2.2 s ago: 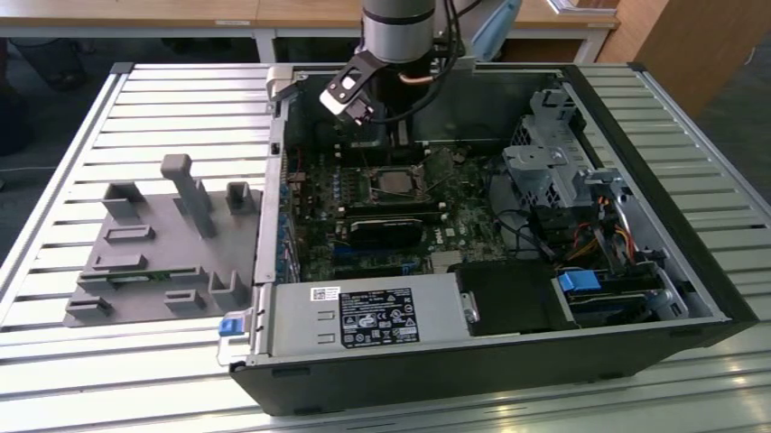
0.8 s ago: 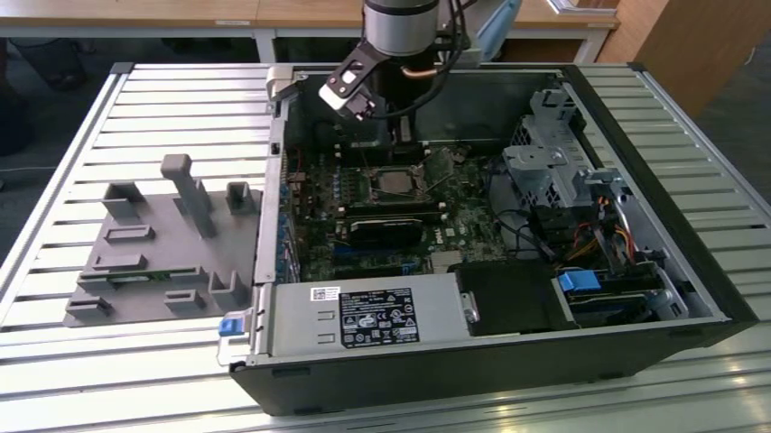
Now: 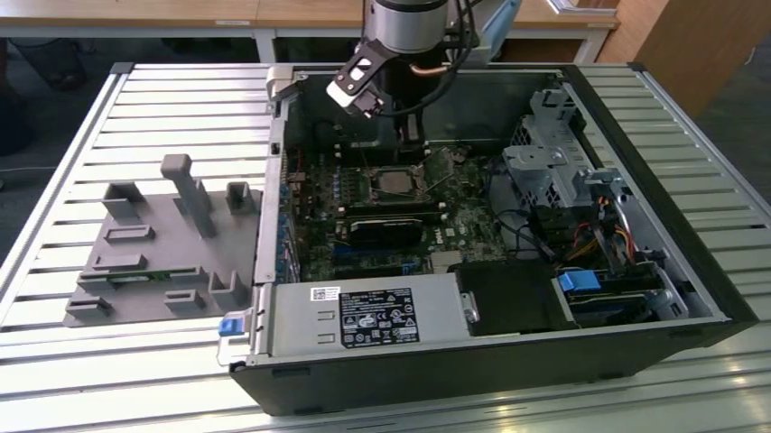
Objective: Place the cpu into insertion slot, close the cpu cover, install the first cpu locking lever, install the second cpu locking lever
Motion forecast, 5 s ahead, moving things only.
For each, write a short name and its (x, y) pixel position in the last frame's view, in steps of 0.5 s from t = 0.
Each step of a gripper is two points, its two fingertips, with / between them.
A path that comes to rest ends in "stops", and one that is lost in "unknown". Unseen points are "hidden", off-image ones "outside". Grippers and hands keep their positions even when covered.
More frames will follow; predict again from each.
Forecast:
gripper: (405, 169)/(405, 169) (407, 167)/(407, 167) (414, 167)/(414, 166) (420, 166)/(420, 166) (425, 166)/(425, 166) (430, 166)/(430, 166) (435, 166)/(435, 166) (439, 166)/(439, 166) (442, 165)/(442, 165) (445, 164)/(445, 164) (450, 164)/(450, 164)

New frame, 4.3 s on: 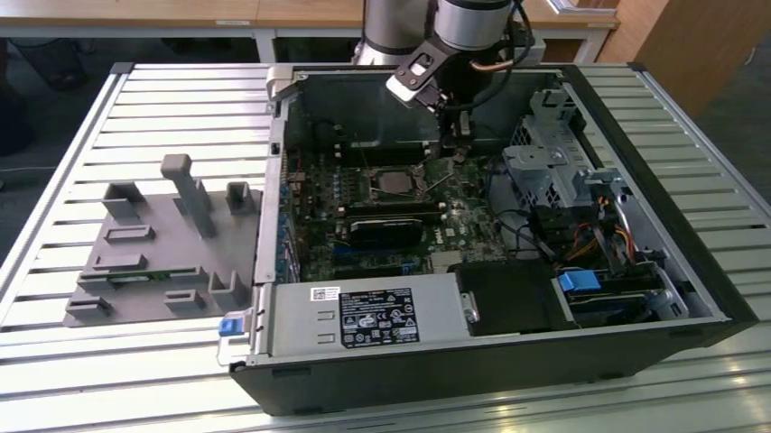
gripper: (444, 164)/(444, 164) (448, 164)/(448, 164) (452, 163)/(452, 163) (455, 162)/(455, 162) (458, 162)/(458, 162) stops

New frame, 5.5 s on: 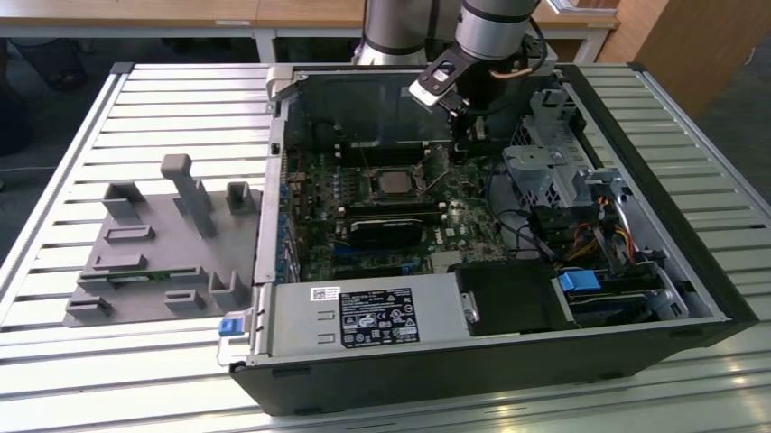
metal CPU socket cover: (434, 168) (430, 167) (427, 166) (424, 165) (423, 164) (422, 164) (421, 164) (420, 164) (418, 164) stops
gripper: (454, 167)/(454, 167) (448, 168)/(448, 167) (443, 168)/(443, 168) (439, 169)/(439, 169) (437, 171)/(437, 170) (436, 173)/(436, 172) (435, 174)/(435, 174) (432, 175)/(432, 175) (426, 177)/(426, 176) stops

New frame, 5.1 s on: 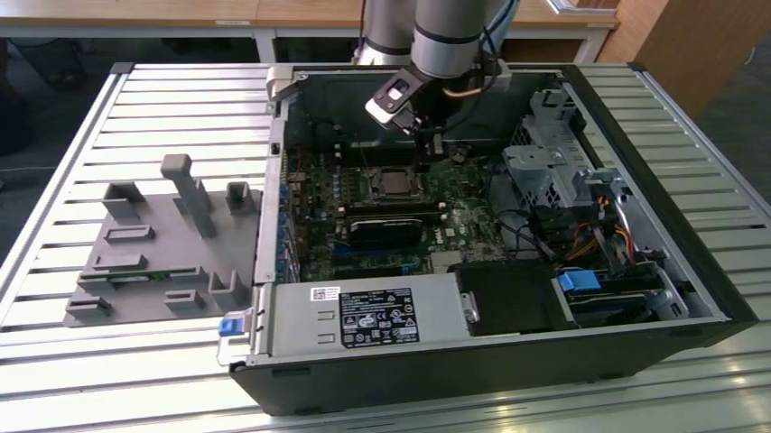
metal CPU socket cover: (412, 164) (408, 165) (404, 166) (402, 168) (400, 170) (398, 172) (396, 174) (395, 177) stops
gripper: (420, 179)/(420, 179) (415, 179)/(415, 179) (410, 180)/(410, 180) (405, 180)/(405, 180) (403, 182)/(403, 182) (398, 184)/(398, 183) (391, 185)/(391, 184) (385, 185)/(385, 185) stops

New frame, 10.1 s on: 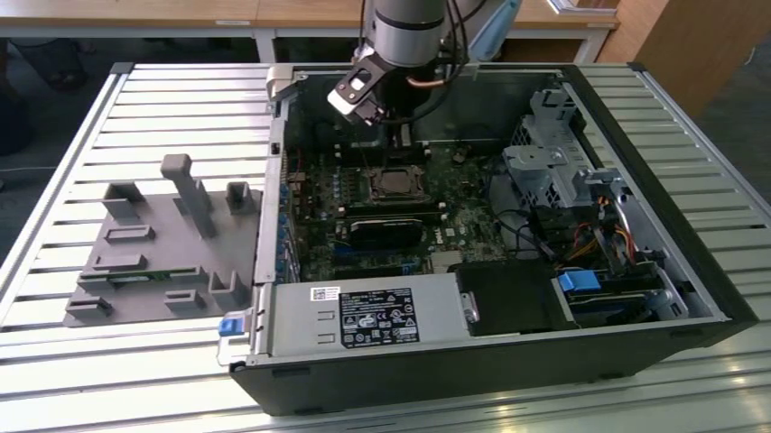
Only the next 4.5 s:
gripper: (393, 174)/(393, 174) (394, 169)/(393, 168) (394, 162)/(394, 161) stops

